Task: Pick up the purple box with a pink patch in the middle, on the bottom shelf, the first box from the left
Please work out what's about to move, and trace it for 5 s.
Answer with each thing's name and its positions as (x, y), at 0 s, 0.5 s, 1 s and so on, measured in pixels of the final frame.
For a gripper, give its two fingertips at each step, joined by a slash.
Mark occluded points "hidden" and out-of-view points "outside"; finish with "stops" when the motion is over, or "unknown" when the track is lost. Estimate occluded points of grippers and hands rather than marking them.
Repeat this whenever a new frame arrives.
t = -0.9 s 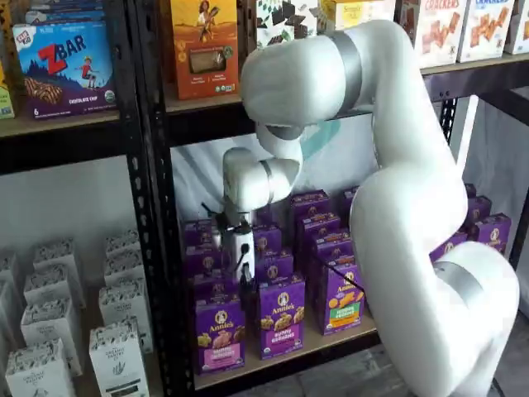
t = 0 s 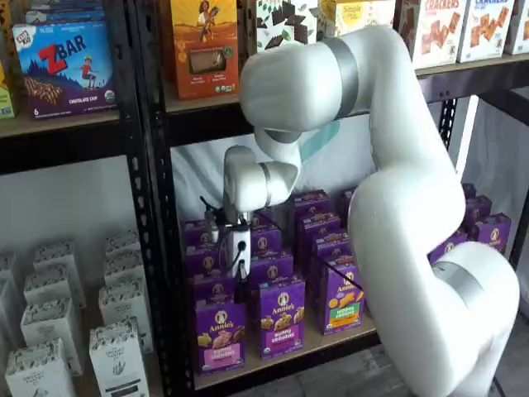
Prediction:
black two-finger gripper: (241, 303)/(239, 291) (238, 306)/(236, 294) (237, 312)/(234, 299) (237, 320)/(234, 306) (236, 326)/(233, 310) (234, 327)/(231, 312) (233, 327)/(230, 313) (233, 327)/(230, 314) (234, 326)/(232, 314) stops

